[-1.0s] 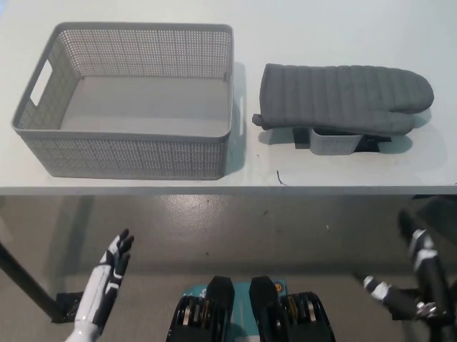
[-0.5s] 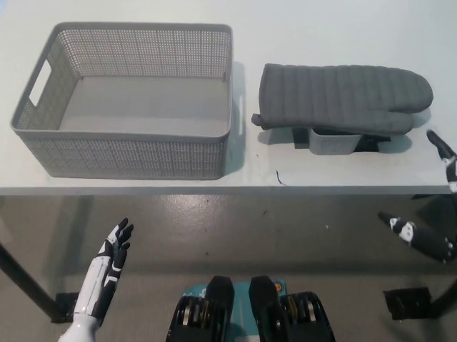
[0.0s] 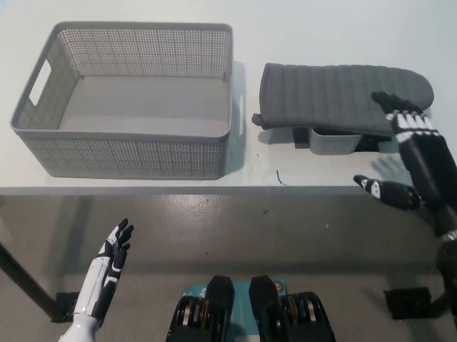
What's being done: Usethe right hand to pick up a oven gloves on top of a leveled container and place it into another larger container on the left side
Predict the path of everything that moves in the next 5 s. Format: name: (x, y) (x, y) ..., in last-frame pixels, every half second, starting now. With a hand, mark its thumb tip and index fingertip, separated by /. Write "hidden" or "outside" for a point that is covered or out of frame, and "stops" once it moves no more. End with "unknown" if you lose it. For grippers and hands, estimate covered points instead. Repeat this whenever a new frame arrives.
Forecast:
dark grey oven mitt: (344, 98) (344, 98) (344, 98) (344, 98) (344, 98) (353, 89) (356, 87) (330, 7) hidden (171, 0) (96, 4)
left robot hand: (109, 241)/(126, 219) (108, 242)/(125, 219) (101, 240)/(118, 218) (100, 239)/(119, 217) (101, 240)/(120, 218) (102, 244)/(121, 222) (102, 246)/(121, 224) (103, 244)/(123, 222) (104, 244)/(124, 222) (107, 245)/(127, 224) (112, 247)/(133, 226)
right robot hand: (354, 178)/(372, 95) (354, 151)/(344, 74) (384, 132)/(370, 60) (386, 135)/(371, 69) (378, 138)/(364, 82) (375, 131)/(371, 94) (379, 125)/(376, 91) (370, 30)/(371, 4) outside outside (159, 16)/(139, 0)

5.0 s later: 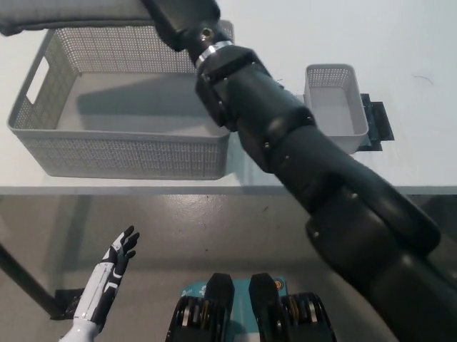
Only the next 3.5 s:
dark grey oven mitt: (96, 4) (112, 79) (114, 92) stops
left robot hand: (112, 247)/(133, 226) (116, 247)/(136, 226) (117, 247)/(138, 226) (117, 249)/(139, 228) (117, 252)/(139, 232) (118, 254)/(139, 234) stops
right robot hand: (159, 16)/(139, 0) (162, 50)/(139, 0) (153, 49)/(155, 0) (167, 44)/(181, 0) (237, 89)/(251, 5) (306, 125)/(338, 42) (328, 189)/(373, 95) (339, 271)/(379, 194)

